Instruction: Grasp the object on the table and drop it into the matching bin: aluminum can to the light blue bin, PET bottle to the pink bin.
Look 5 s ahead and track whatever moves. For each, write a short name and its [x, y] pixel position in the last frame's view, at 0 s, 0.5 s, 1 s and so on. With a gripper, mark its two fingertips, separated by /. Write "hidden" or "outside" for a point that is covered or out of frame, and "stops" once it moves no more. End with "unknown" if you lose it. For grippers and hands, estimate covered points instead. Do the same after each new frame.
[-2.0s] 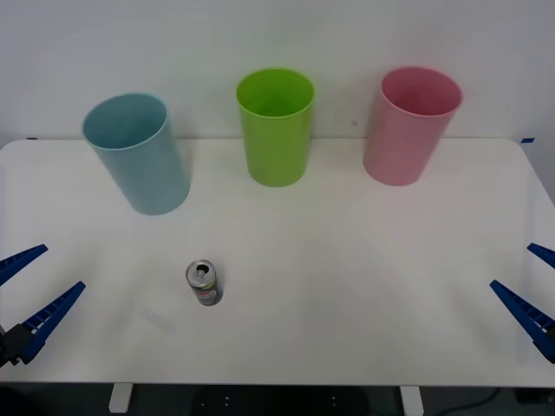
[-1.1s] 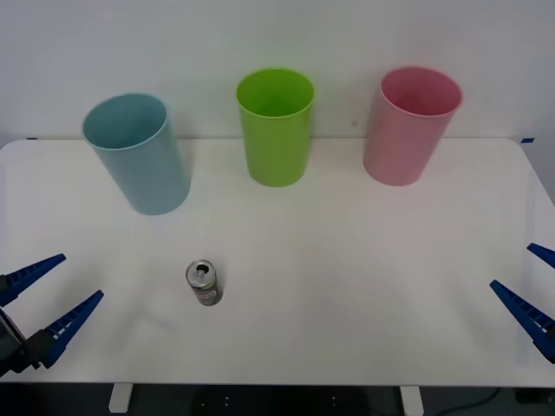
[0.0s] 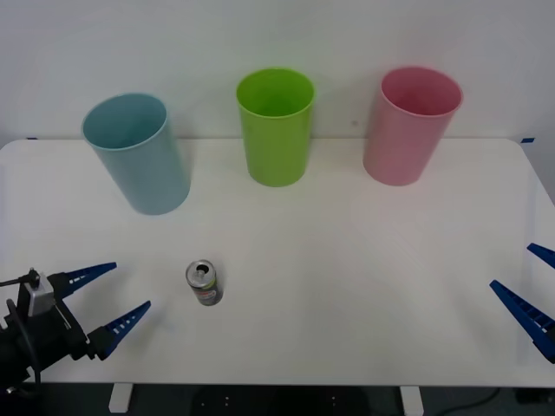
aluminum can: [204, 283] [204, 283] [204, 283] [204, 283] [204, 283] [204, 283] [204, 283] [203, 283] [195, 274] [183, 257] [169, 236]
robot's left gripper: [145, 300]/[113, 266] [165, 307]/[136, 269] [179, 308]/[150, 268] [192, 306]/[164, 266] [209, 300]/[181, 262] [223, 293]/[196, 255] [230, 293]/[202, 255] [220, 279]/[211, 267] [215, 274]/[213, 272] [201, 258]/[199, 255] [183, 223]/[181, 221]

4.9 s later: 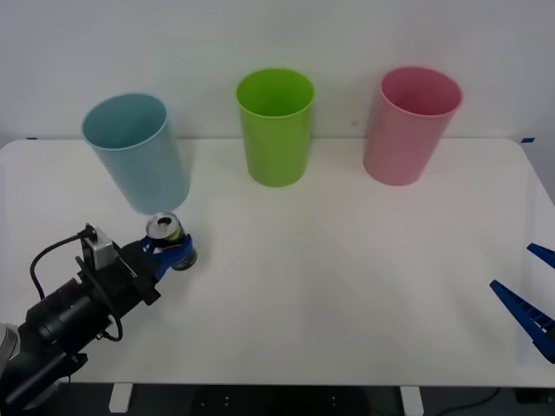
aluminum can: [172, 242] [149, 197] [115, 143] [83, 105] [71, 90] [67, 79] [83, 76] [98, 72] hidden hidden hidden
robot's left gripper: [185, 229]/[183, 227] [164, 181]/[161, 179] [125, 126]/[123, 125] [88, 87]/[84, 87] [68, 69]/[65, 69] [77, 63]/[73, 63] [102, 60]/[98, 59] [108, 60]/[104, 59] [129, 65]/[88, 56] [138, 66]/[85, 54] [129, 80]/[82, 71]

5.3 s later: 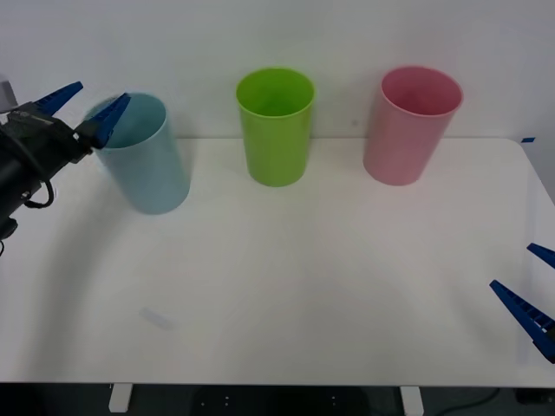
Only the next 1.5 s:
robot's left gripper: [121, 97]/[78, 86] [99, 162]/[62, 142] [65, 227]/[27, 196] [48, 259]/[10, 226]

